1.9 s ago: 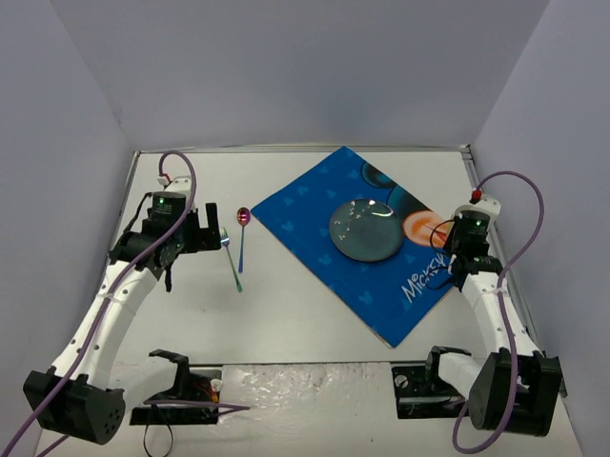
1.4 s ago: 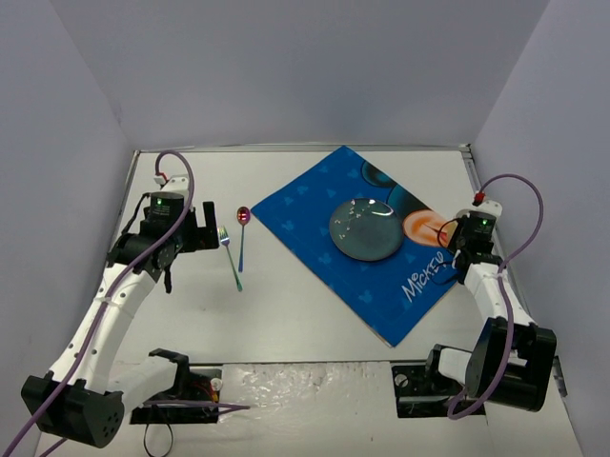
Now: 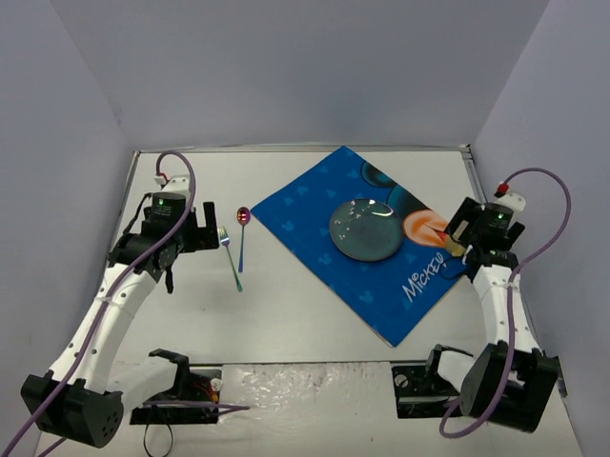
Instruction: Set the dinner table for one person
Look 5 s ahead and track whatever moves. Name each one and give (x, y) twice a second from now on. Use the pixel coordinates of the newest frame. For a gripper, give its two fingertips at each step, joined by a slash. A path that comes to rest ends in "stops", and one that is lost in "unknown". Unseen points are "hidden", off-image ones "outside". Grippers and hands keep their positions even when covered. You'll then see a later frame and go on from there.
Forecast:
iridescent fork: (231, 258) (231, 258) (231, 258) (230, 258) (224, 259) (239, 246) (268, 222) (298, 199) (307, 197) (310, 200) (311, 200)
robot's left gripper: (175, 239)/(213, 235) (188, 249)/(222, 241) (216, 256)/(236, 250) (224, 255)/(231, 253) (227, 255)/(228, 254) (223, 214)/(224, 214) (281, 181)/(282, 182) (308, 191)/(310, 191) (312, 192)/(313, 193) (313, 201)/(314, 202) (305, 191)/(320, 203)
robot's right gripper: (458, 224)/(490, 241) (436, 189)/(469, 204) (403, 200)/(437, 207) (396, 207)/(430, 211) (389, 210)/(423, 211) (390, 210)/(424, 210) (390, 213)/(424, 212) (388, 219)/(422, 218) (387, 225)/(420, 224) (386, 229)/(419, 229) (386, 231)/(419, 230)

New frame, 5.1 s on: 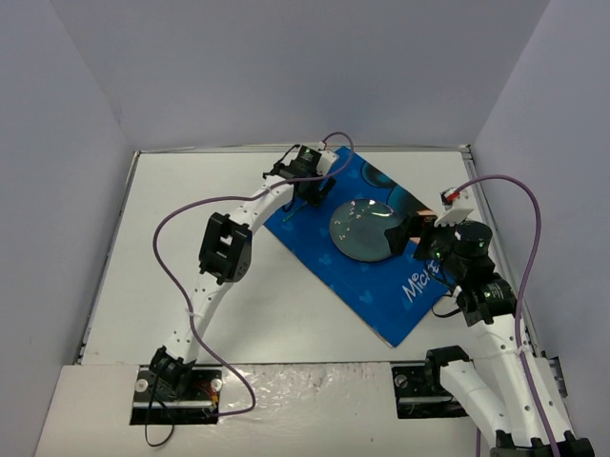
iridescent spoon: hidden (242, 238) (242, 238) (245, 239) (247, 240) (288, 241) (355, 252) (399, 268) hidden hidden hidden
robot's left gripper: (298, 189)/(318, 203) (243, 191)/(272, 193) (225, 246)/(243, 244) (237, 245)/(244, 244) (242, 245)/(244, 244) (288, 240)/(290, 240) (354, 249)/(356, 250) (402, 269)/(403, 270) (398, 286)/(399, 287) (400, 285)/(401, 286) (397, 284)/(404, 288)
robot's right gripper: (386, 231)/(420, 229) (389, 228)/(423, 228) (390, 231)/(424, 230) (389, 233)/(423, 232) (387, 234)/(421, 233) (381, 233)/(413, 235) (422, 209)/(462, 208) (457, 221)/(504, 223) (458, 226)/(506, 227) (456, 228)/(504, 229) (453, 229)/(501, 230)

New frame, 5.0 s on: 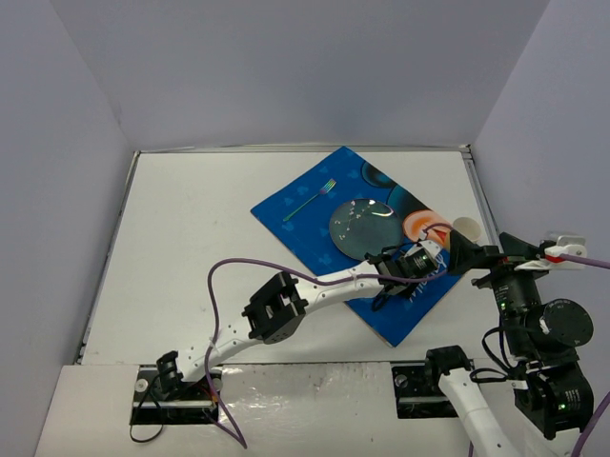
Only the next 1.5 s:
robot's left gripper: (397, 283)/(404, 288) (373, 245)/(401, 262) (191, 214)/(235, 215) (111, 260)/(157, 246)
robot's right gripper: (453, 229)/(501, 230) (463, 230)/(514, 233) (492, 248)/(546, 260) (482, 256)/(535, 265)

